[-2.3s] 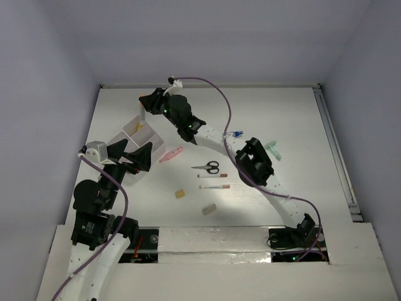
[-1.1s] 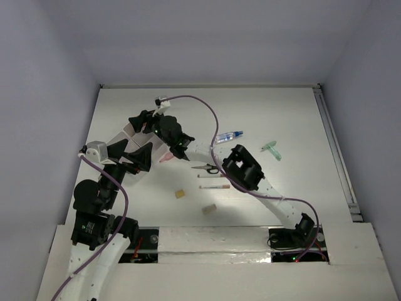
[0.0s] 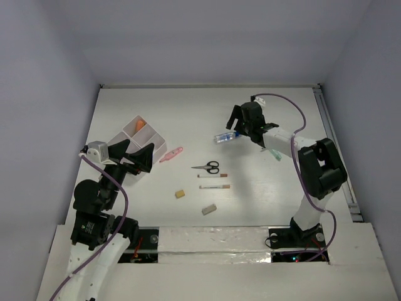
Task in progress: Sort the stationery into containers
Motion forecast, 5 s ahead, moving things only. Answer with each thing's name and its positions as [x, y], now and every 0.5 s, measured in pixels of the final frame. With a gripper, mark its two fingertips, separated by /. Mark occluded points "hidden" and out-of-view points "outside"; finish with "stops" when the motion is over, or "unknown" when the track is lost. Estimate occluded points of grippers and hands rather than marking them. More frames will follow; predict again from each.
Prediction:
clear glue bottle with blue cap: [227, 137] [227, 132] [226, 127] [225, 120] [224, 112] [222, 116] [220, 123] [218, 129] [218, 127] [218, 120] [216, 117]
robot's right gripper: [227, 124]/[242, 129] [225, 135]/[242, 140] [220, 130]/[235, 135] [224, 119]/[234, 121] [214, 102]/[226, 102] [214, 105]/[228, 106] [222, 108]/[231, 108] [210, 130]/[225, 134] [213, 126]/[228, 131] [219, 125]/[232, 128] [199, 92]/[214, 92]

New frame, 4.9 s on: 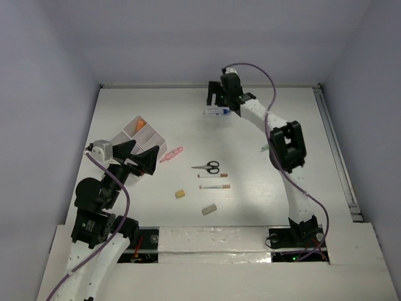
clear glue bottle with blue cap: [217, 112] [210, 136] [196, 172] [197, 184] [196, 187] [196, 184] [193, 179] [191, 174] [192, 172] stops
white marker with brown cap: [212, 176] [212, 176] [212, 177] [216, 184] stops
robot's right gripper: [208, 101]/[224, 102] [195, 104]/[207, 106] [199, 122]/[213, 118] [193, 165]/[198, 160] [192, 191]/[199, 184] [194, 195]/[205, 187] [188, 187]/[203, 179] [187, 178]/[200, 173] [184, 172]/[195, 159] [190, 178]/[194, 166] [187, 175]/[189, 169]

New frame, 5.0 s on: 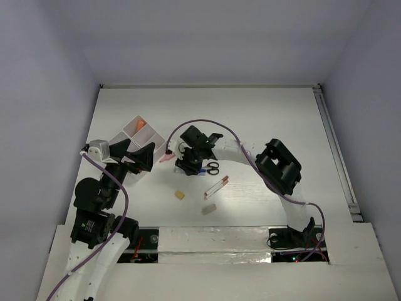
clear glue bottle with blue cap: [190, 171] [193, 166] [195, 152] [195, 155] [196, 160] [196, 161] [195, 159] [193, 152] [189, 150] [184, 143] [183, 141]
robot's left gripper: [130, 138]/[154, 142] [130, 140]/[153, 142] [165, 150]/[180, 153] [179, 156]/[188, 157] [182, 153]/[188, 154] [184, 156]/[187, 156] [182, 154]/[185, 154] [179, 149]/[182, 150] [176, 147]/[179, 148] [169, 141]/[172, 142] [167, 139]/[170, 141]
robot's right gripper: [187, 175]/[189, 169] [189, 170]/[191, 164] [192, 157]/[193, 150] [189, 160]/[189, 153] [190, 164]/[189, 157] [191, 166]/[190, 159] [189, 163]/[189, 157] [191, 155]/[193, 142] [200, 140]/[205, 125] [205, 135]/[206, 130] [188, 146]/[186, 145]

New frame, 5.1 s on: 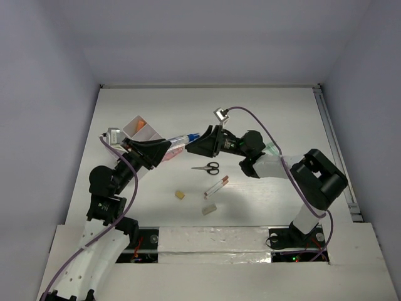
clear glue bottle with blue cap: [182, 140] [182, 141] [182, 141] [181, 142] [154, 122] hidden hidden hidden hidden [149, 134] [150, 134]
robot's left gripper: [166, 139]/[169, 141] [166, 141]/[169, 142] [166, 141]/[169, 143] [157, 140]/[168, 143] [125, 136]/[148, 136] [120, 139]/[144, 137] [119, 139]/[143, 137] [119, 139]/[143, 137] [119, 139]/[143, 137] [119, 139]/[143, 138] [133, 139]/[139, 140]
robot's right gripper: [187, 148]/[185, 146] [183, 146]/[180, 141] [180, 143]/[177, 140] [178, 144]/[177, 142] [157, 121]/[159, 117] [143, 135]/[147, 132] [145, 136]/[150, 133] [147, 136]/[152, 133] [141, 139]/[151, 132] [150, 133]/[157, 128] [175, 153]/[175, 153]

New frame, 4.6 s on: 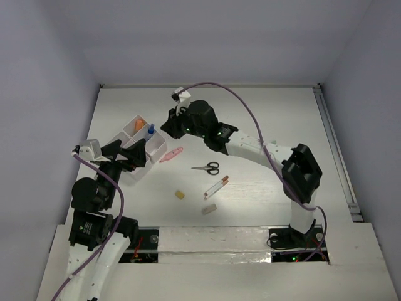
yellow eraser: [179, 195] [179, 195] hidden hidden hidden [152, 147] [154, 148] stops
robot's left gripper: [120, 139]/[144, 138] [135, 140]/[138, 140] [130, 139]/[144, 140] stops
robot's right gripper: [161, 128]/[161, 127] [178, 172]/[182, 169] [176, 196]/[182, 187] [175, 182]/[177, 180] [154, 137]/[156, 136] [152, 140]/[155, 137] [154, 144]/[160, 139] [196, 189]/[211, 179] [204, 212]/[221, 202] [203, 211]/[211, 205] [187, 184]/[191, 181]

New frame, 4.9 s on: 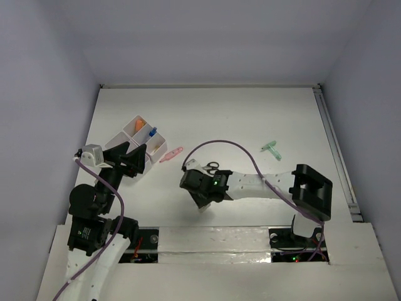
grey-white eraser: [204, 206] [202, 205] [202, 205] [202, 205] hidden hidden hidden hidden hidden hidden [156, 147]
robot's left gripper: [130, 141]/[144, 143] [130, 141]/[144, 143] [131, 141]/[146, 143] [131, 141]/[146, 143] [131, 141]/[146, 143] [131, 141]/[146, 143] [131, 141]/[146, 143] [131, 141]/[146, 143] [132, 141]/[147, 143] [132, 140]/[147, 142] [138, 138]/[148, 139]
robot's right gripper: [199, 200]/[205, 196] [173, 166]/[179, 161] [194, 210]/[206, 198] [196, 212]/[207, 201] [195, 211]/[204, 202] [191, 201]/[200, 192] [164, 155]/[174, 147] [150, 145]/[159, 138] [147, 144]/[159, 135] [184, 138]/[184, 138] [220, 163]/[221, 163]

